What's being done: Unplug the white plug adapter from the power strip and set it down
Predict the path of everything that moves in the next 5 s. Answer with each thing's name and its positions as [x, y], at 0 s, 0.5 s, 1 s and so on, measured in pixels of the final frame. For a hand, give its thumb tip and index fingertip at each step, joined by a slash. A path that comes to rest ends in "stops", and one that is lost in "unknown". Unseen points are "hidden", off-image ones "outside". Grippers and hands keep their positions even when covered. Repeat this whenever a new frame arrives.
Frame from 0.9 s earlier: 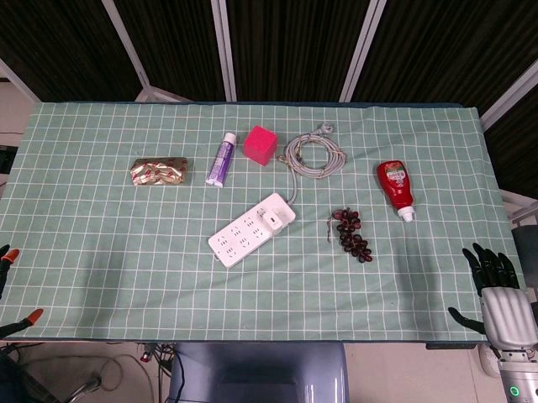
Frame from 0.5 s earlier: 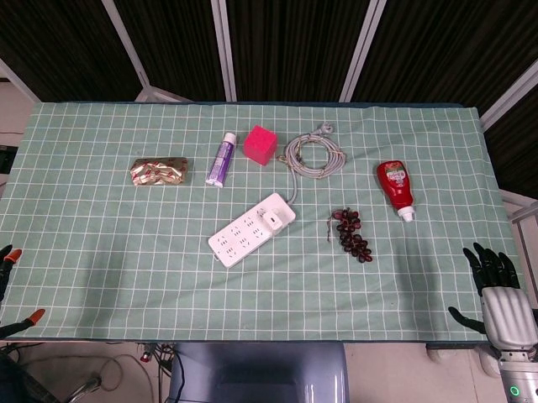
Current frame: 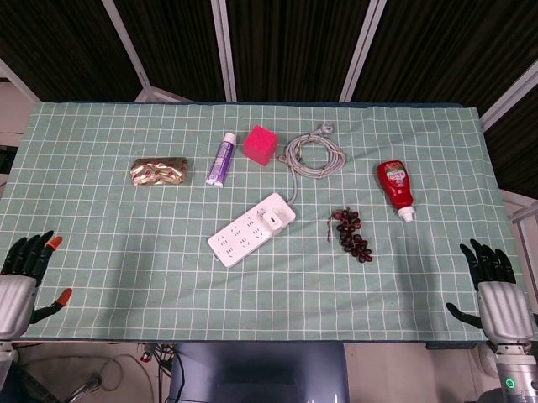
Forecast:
left robot hand: [70, 290]/[61, 238] [138, 267]/[152, 230] [190, 267]/[210, 236] [209, 269]/[226, 245] [217, 272]/[233, 250] stops
right robot hand: [446, 304]/[461, 245] [422, 288]/[427, 227] [390, 268]/[386, 207] [356, 257]/[342, 196] [334, 252]/[315, 196] [306, 254]/[278, 205] [288, 235]/[267, 206] [279, 228]/[261, 209] stops

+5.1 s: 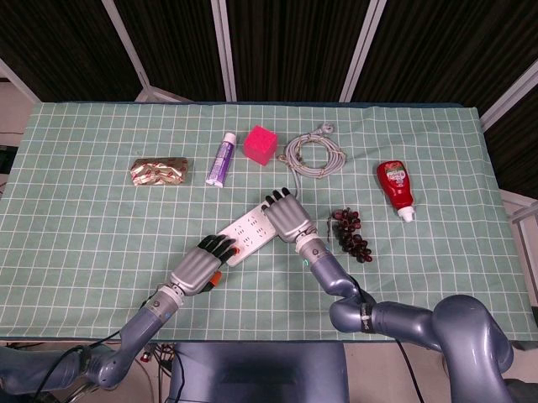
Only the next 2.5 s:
white plug adapter: hidden hidden hidden [299, 211] [338, 238] [320, 217]
left robot hand: [219, 273]/[237, 250] [219, 274]/[236, 251] [215, 273]/[231, 250] [201, 238]/[214, 209] [142, 244]/[145, 203] [85, 280]/[76, 233]
right robot hand: [278, 225]/[263, 207] [279, 224]/[263, 206] [280, 222]/[263, 197] [303, 225]/[292, 195] [348, 257]/[334, 219] [369, 275]/[357, 229]

